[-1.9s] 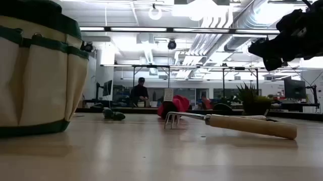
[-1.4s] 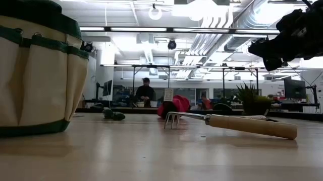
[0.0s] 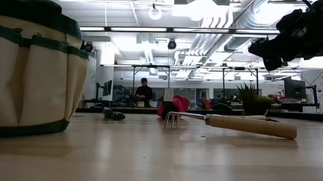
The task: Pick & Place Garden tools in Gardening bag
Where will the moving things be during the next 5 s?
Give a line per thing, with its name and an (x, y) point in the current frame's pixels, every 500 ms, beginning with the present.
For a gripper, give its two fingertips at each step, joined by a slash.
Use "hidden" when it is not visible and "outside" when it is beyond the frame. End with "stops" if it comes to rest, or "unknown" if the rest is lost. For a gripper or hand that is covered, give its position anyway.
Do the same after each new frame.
green pruning shears: (113, 115) (113, 115) (113, 115) (113, 115) (113, 115) (113, 115) (113, 115) (113, 115) (111, 115) (107, 115) (110, 99)
robot's left gripper: (86, 46)/(85, 42) (86, 43)/(85, 38) (87, 39)/(86, 34) (101, 42)/(99, 32) (114, 55)/(113, 50) (115, 74)/(105, 74) (114, 94)/(100, 95) (119, 107)/(105, 109) (113, 113)/(97, 115) (107, 118)/(95, 119) (103, 118)/(99, 119)

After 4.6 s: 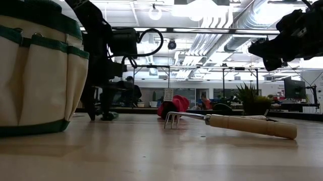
green pruning shears: (106, 115) (111, 95) (117, 75) (113, 23) (109, 7) (112, 12) (100, 18) (89, 22) (91, 24) stops
robot's left gripper: (105, 119)/(96, 119) (100, 117)/(96, 117) (126, 64)/(123, 63) outside outside outside outside outside outside outside outside

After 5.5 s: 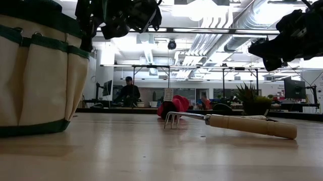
green pruning shears: (88, 26) (81, 24) (77, 28) (75, 33) (77, 34) (77, 35) (77, 37) (78, 46) stops
robot's left gripper: outside outside outside outside outside outside outside outside outside outside (135, 33)/(135, 33)

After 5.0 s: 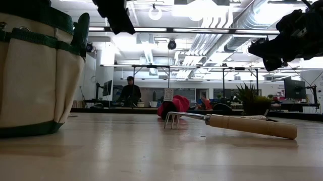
pink and black gardening gloves: (173, 107) (173, 107) (173, 107) (173, 107) (173, 107) (173, 107) (171, 107) (169, 107) (163, 99) (141, 58) (112, 29)
robot's left gripper: (135, 33)/(135, 33) (140, 41)/(140, 41) (151, 62)/(151, 62) (162, 78)/(163, 77) (167, 91)/(177, 86) (169, 100)/(182, 95) (164, 108)/(177, 104) (166, 110)/(168, 109) (167, 102)/(168, 101) (147, 59)/(147, 58) (115, 30)/(116, 30)

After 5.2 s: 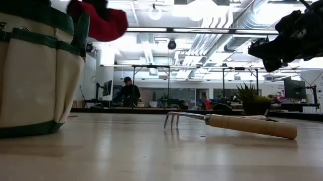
green pruning shears: (78, 48) (78, 48) (78, 48) (78, 48) (77, 48) (77, 48) (77, 48) (81, 49) (85, 50) stops
robot's left gripper: (103, 25)/(103, 25) (84, 6)/(84, 5) outside outside outside outside outside outside (4, 35)/(2, 34) (18, 39)/(16, 37) (25, 48)/(22, 47)

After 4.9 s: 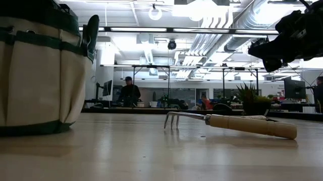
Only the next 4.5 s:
green pruning shears: (86, 50) (86, 50) (86, 50) (87, 50) (90, 52) stops
robot's left gripper: (22, 46)/(20, 45) (22, 54)/(20, 54) (11, 69)/(9, 69) (28, 73)/(21, 71) (47, 69)/(24, 61) (51, 43)/(31, 32) (77, 17)/(65, 1) (99, 4)/outside outside outside

